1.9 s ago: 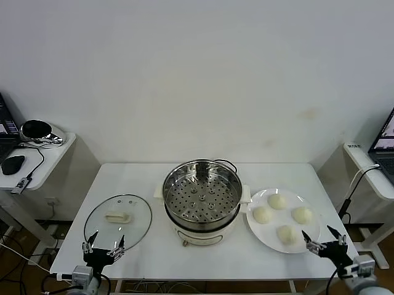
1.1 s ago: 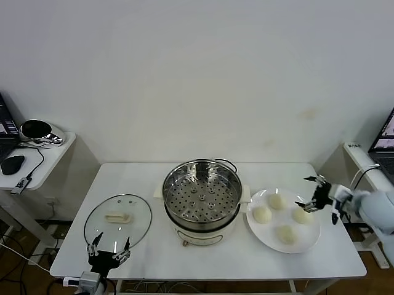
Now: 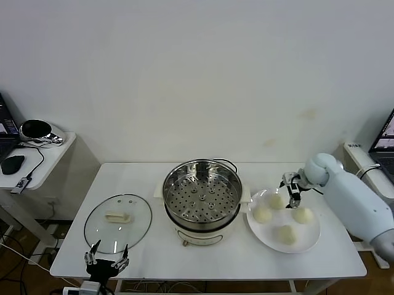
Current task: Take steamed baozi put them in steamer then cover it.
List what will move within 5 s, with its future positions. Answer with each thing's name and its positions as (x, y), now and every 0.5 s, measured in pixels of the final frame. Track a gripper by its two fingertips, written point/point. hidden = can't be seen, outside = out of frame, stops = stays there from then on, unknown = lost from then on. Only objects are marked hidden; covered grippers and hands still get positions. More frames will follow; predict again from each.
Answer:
white steamed baozi: (277, 202) (277, 202) (277, 201) (278, 190) (261, 174) (230, 157) (207, 157) (199, 169) (199, 176) stops
robot's left gripper: (101, 241)/(128, 245) (102, 244)/(128, 248) (103, 245)/(130, 250) (104, 243)/(131, 248) (102, 238)/(129, 243) (97, 242)/(125, 245) (93, 244)/(122, 247) (86, 241)/(115, 243) (86, 241)/(115, 242) (90, 241)/(118, 243) (97, 240)/(124, 242)
robot's right gripper: (282, 190)/(287, 210) (277, 194)/(282, 212) (278, 195)/(281, 210) (280, 183)/(283, 198) (259, 151)/(264, 166) (218, 143)/(230, 156) (197, 157)/(213, 165) (192, 170)/(209, 174) (194, 177)/(210, 181) (192, 166)/(213, 175) (232, 153)/(243, 173)

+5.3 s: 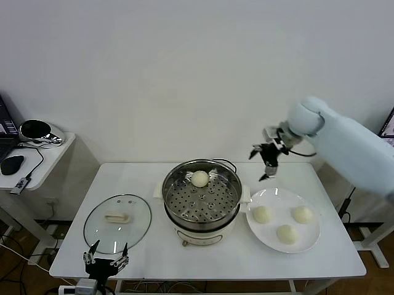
white steamed baozi: (262, 214) (262, 214) (262, 214) (262, 214) (262, 214) (262, 213) (261, 206) (258, 178) (239, 172) (210, 182) (184, 190)
robot's left gripper: (100, 241)/(127, 243) (102, 243)/(129, 246) (103, 243)/(130, 247) (104, 245)/(130, 249) (105, 245)/(131, 249) (105, 244)/(131, 248) (105, 241)/(132, 245) (101, 231)/(128, 235) (96, 228)/(123, 231) (94, 226)/(122, 228) (95, 225)/(123, 228)
robot's right gripper: (257, 166)/(265, 187) (266, 194)/(271, 215) (264, 203)/(268, 224) (263, 204)/(266, 225) (264, 204)/(267, 224) (264, 207)/(267, 223) (269, 201)/(271, 216) (265, 167)/(268, 182) (230, 165)/(234, 181) (203, 180)/(206, 196) (186, 184)/(188, 198)

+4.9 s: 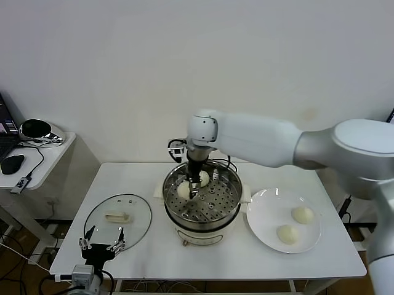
white steamed baozi: (288, 234) (288, 234) (288, 234) (288, 234) (288, 234) (288, 234) (288, 234) (288, 234) (288, 234) (282, 212) (253, 178)
robot's left gripper: (95, 226)/(123, 228) (97, 226)/(125, 228) (99, 226)/(127, 228) (104, 230)/(131, 233) (109, 236)/(136, 239) (109, 238)/(135, 241) (108, 239)/(135, 242) (109, 239)/(136, 242) (110, 240)/(136, 242) (110, 238)/(136, 241) (102, 236)/(130, 239)
robot's right gripper: (189, 184)/(191, 199) (184, 185)/(186, 200) (191, 173)/(194, 193) (246, 166)/(254, 188) (280, 201)/(288, 223) (285, 220)/(294, 242) (285, 223)/(293, 244) (286, 224)/(294, 245) (288, 228)/(293, 243) (287, 209)/(291, 222) (248, 165)/(255, 177)

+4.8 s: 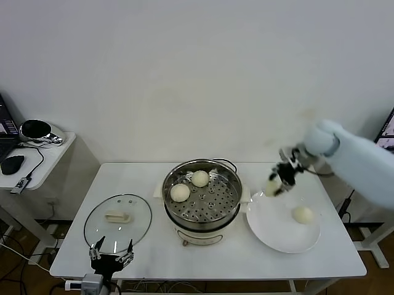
white steamed baozi: (272, 187) (225, 163) (210, 179) (203, 200) (199, 211) stops
robot's left gripper: (106, 237)/(133, 240) (98, 235)/(126, 238) (99, 238)/(127, 240) (99, 237)/(127, 239) (100, 236)/(128, 238) (103, 233)/(131, 236) (110, 228)/(137, 231) (114, 228)/(140, 232) (112, 231)/(138, 235) (113, 233)/(139, 237) (113, 234)/(139, 238)
robot's right gripper: (267, 179)/(272, 192) (220, 159)/(230, 170) (203, 180)/(218, 186) (195, 204)/(210, 205) (192, 215)/(208, 214) (190, 201)/(215, 205) (237, 161)/(254, 181) (284, 172)/(289, 194) (295, 190)/(299, 210) (300, 200)/(305, 219) (302, 205)/(306, 225)

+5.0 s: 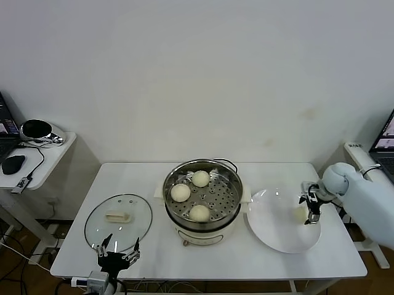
white steamed baozi: (302, 215) (302, 215) (300, 203) (281, 186) (239, 168) (218, 181) (218, 187) (219, 191) (221, 194) stops
robot's left gripper: (113, 234)/(139, 238) (113, 234)/(140, 237) (114, 232)/(140, 235) (111, 227)/(138, 231) (106, 222)/(134, 226) (105, 220)/(133, 224) (104, 220)/(132, 223) (105, 220)/(133, 223) (105, 220)/(133, 224) (110, 217)/(136, 220) (106, 212)/(134, 215)
robot's right gripper: (302, 205)/(306, 225) (303, 206)/(307, 226) (305, 204)/(307, 219) (284, 179)/(286, 195) (241, 162)/(243, 178) (221, 175)/(224, 191) (220, 181)/(223, 196) (222, 181)/(226, 200) (224, 154)/(223, 176) (260, 111)/(245, 130) (309, 139)/(286, 145)

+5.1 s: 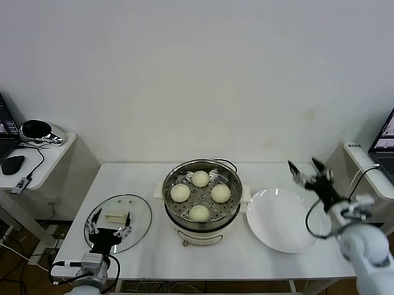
glass lid with cream handle: (118, 224) (118, 224) (118, 224) (118, 224) (118, 223) (119, 222) (119, 222) (118, 222) (110, 221) (94, 209) (97, 199)
robot's left gripper: (104, 210)/(131, 214) (101, 198)/(121, 210) (110, 204)/(117, 218) (111, 203)/(114, 217) (113, 200)/(115, 214) (114, 195)/(117, 209) (115, 193)/(118, 207) (116, 200)/(117, 205) (109, 202)/(110, 203) (90, 189)/(91, 190) (90, 175)/(91, 176)
robot's right gripper: (314, 156)/(292, 159) (329, 197)/(307, 194) (331, 207)/(309, 202) (331, 211)/(309, 206) (332, 214)/(310, 209) (331, 216)/(308, 211) (330, 216)/(307, 211) (331, 216)/(308, 211) (332, 212)/(308, 207) (327, 208)/(304, 203) (324, 209)/(301, 205)

